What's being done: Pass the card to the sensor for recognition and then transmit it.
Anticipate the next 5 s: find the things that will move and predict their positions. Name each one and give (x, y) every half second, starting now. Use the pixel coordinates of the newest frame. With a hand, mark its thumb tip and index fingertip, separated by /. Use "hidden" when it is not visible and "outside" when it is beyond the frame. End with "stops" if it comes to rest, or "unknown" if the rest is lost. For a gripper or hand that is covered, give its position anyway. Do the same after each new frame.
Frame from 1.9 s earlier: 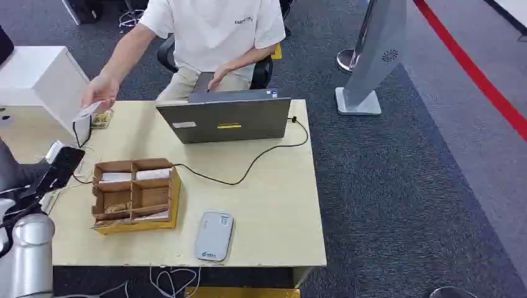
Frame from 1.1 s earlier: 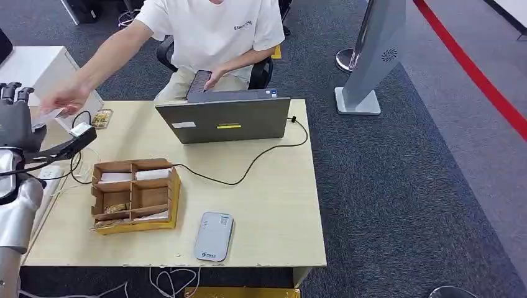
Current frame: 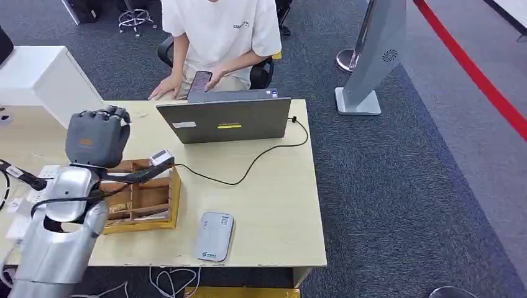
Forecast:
white ID card: (120, 118) (198, 161) (207, 213) (205, 222) (204, 230) (204, 222) (186, 180) hidden (98, 125) (129, 123) (146, 119)
grey robot hand: (127, 126)/(127, 116) (191, 167)/(193, 158) (207, 217)/(209, 207) (206, 227)/(207, 217) (206, 235)/(207, 225) (205, 227)/(206, 217) (175, 173)/(175, 163) (118, 129)/(118, 119) (93, 134)/(93, 121) (118, 156)/(117, 119) (141, 181)/(139, 130)
human hand on the left: (175, 97)/(153, 100) (165, 100)/(152, 102) (167, 100)/(156, 103) (165, 99)/(153, 102) (161, 98)/(151, 102) (156, 100)/(150, 106) (161, 99)/(156, 106) (143, 102)/(137, 107) (110, 119)/(99, 122) (135, 112)/(127, 118) (154, 102)/(147, 109)
human hand on the right: (206, 88)/(202, 90) (198, 86)/(195, 91) (202, 80)/(197, 88) (201, 77)/(196, 88) (200, 76)/(196, 88) (202, 80)/(199, 89) (205, 80)/(201, 88) (202, 78)/(197, 88) stops

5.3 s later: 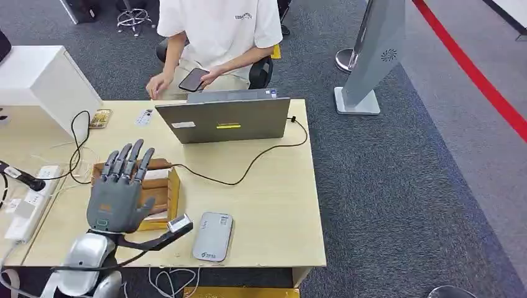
gold patterned card: hidden hidden (111, 222) (111, 222) (111, 222) (111, 222) (112, 223) (113, 222) (111, 216) (100, 180) (106, 145)
black smartphone: (194, 80) (194, 80) (194, 80) (196, 80) (195, 81) (195, 82) (194, 82) (193, 81) (193, 81) (197, 82) (205, 84)
grey robot hand: (153, 199)/(152, 149) (140, 232)/(143, 182) (124, 254)/(127, 204) (104, 248)/(102, 198) (99, 244)/(93, 195) (102, 241)/(94, 193) (103, 234)/(99, 206) (103, 227)/(103, 218) (101, 221)/(102, 213) (89, 188)/(89, 179) (98, 153)/(97, 144)
human hand on the left: (159, 91)/(153, 99) (164, 95)/(155, 101) (170, 97)/(157, 102) (176, 96)/(158, 101) (172, 98)/(156, 102) (169, 99)/(153, 102) (168, 99)/(153, 102) (166, 99)/(152, 102) (166, 99)/(152, 102) (153, 94)/(137, 102) (130, 116)/(118, 122)
human hand on the right: (201, 78)/(198, 88) (201, 79)/(198, 89) (202, 80)/(198, 89) (204, 81)/(200, 89) (204, 80)/(200, 89) (203, 81)/(199, 90) (202, 81)/(198, 90) (200, 79)/(197, 90) (200, 79)/(197, 89) (204, 80)/(201, 89) (212, 82)/(209, 90)

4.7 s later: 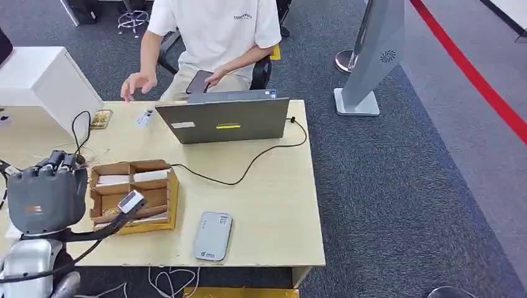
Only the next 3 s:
gold patterned card: (94, 159) (114, 136) (135, 121) (156, 107) hidden hidden hidden
grey robot hand: (83, 169)/(82, 160) (109, 142)/(107, 133) (82, 171)/(72, 145) (56, 200)/(37, 157) outside outside outside
human hand on the left: (144, 91)/(128, 101) (121, 132)/(111, 135) (139, 116)/(129, 121) (156, 101)/(147, 106) (174, 96)/(157, 100) stops
human hand on the right: (206, 81)/(203, 90) (217, 82)/(213, 90) (212, 81)/(209, 89) (208, 80)/(204, 89) (205, 79)/(201, 88) stops

